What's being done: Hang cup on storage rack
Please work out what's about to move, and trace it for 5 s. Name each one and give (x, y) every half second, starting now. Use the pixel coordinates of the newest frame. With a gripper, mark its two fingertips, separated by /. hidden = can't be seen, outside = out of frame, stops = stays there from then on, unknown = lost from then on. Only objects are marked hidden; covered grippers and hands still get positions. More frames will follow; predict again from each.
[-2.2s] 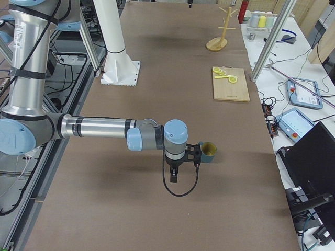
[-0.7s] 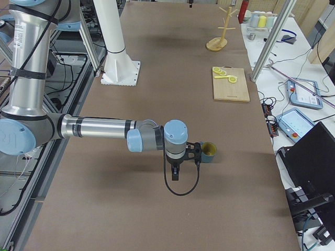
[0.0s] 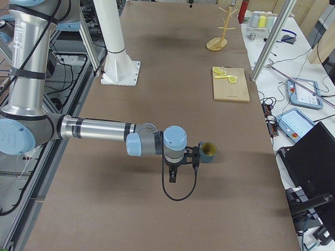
blue cup with yellow interior: (208, 152) (208, 152) (208, 152) (208, 152) (208, 152) (208, 152) (208, 148) (206, 136) (198, 97) (189, 79) (183, 68)
robot's right gripper: (174, 160)/(173, 178) (174, 158)/(173, 176) (177, 158)/(177, 177) (198, 151)/(198, 168) (209, 145)/(211, 160) (208, 151)/(209, 162) (206, 155)/(207, 161) (208, 143)/(209, 143) (198, 102)/(198, 102) (187, 77)/(186, 78) (181, 71)/(181, 72)

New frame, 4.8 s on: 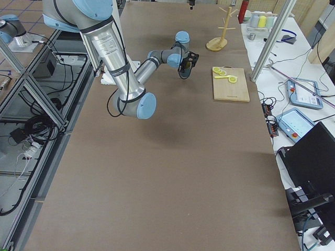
robot's left gripper: (192, 7)/(190, 10) (193, 7)/(190, 11) (192, 9)/(190, 12) (193, 15)/(189, 18) (193, 30)/(187, 31) (192, 42)/(183, 43) (186, 53)/(176, 53) (183, 56)/(173, 57) (178, 58)/(168, 59) (177, 59)/(167, 60) (184, 58)/(175, 61)
robot's right gripper: (183, 72)/(183, 73) (179, 71)/(179, 72) (179, 68)/(177, 72) (183, 60)/(178, 69) (187, 67)/(183, 77) (191, 79)/(188, 91) (194, 98)/(192, 110) (191, 118)/(191, 132) (189, 122)/(189, 136) stops

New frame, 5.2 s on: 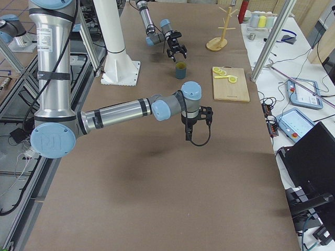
blue cup with yellow interior: (181, 70) (181, 70) (181, 70) (181, 70) (186, 67) (196, 58) (210, 43) (225, 29) (232, 21) (234, 19) (234, 18)
robot's left gripper: (184, 60)/(175, 63) (184, 62)/(175, 65) (184, 64)/(175, 67) (180, 66)/(176, 68) (179, 67)/(177, 67) (194, 57)/(192, 57) (207, 45)/(207, 44) (218, 31)/(219, 29) (226, 22)/(228, 19) (228, 20)/(230, 17) (227, 19)/(229, 16)
robot's right gripper: (189, 125)/(188, 139) (187, 129)/(187, 143) (187, 131)/(186, 146) (187, 130)/(187, 145) (188, 129)/(187, 144) (189, 129)/(188, 144) (190, 128)/(190, 143) stops

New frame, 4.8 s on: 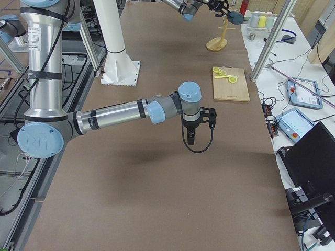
robot's left gripper: (228, 18)/(230, 16) (224, 20)/(226, 18) (223, 17)/(225, 15) (222, 17)/(224, 15) (220, 19)/(225, 13) (215, 18)/(223, 9) (212, 13)/(218, 5) (208, 5)/(210, 2) outside outside outside
robot's right gripper: (193, 127)/(192, 143) (192, 126)/(192, 141) (191, 124)/(191, 140) (191, 124)/(190, 139) (191, 123)/(190, 139) (191, 123)/(190, 139) (190, 122)/(189, 138) (189, 121)/(187, 137) (189, 123)/(188, 139) (189, 127)/(188, 143) (186, 137)/(186, 153)

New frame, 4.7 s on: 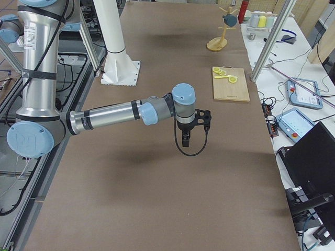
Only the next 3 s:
robot's left gripper: outside outside outside/(189, 0) outside/(186, 3) (185, 1)/(184, 5) stops
robot's right gripper: (188, 129)/(187, 145) (185, 142)/(185, 159) (182, 151)/(182, 168) (181, 152)/(182, 169) (182, 150)/(182, 168) stops

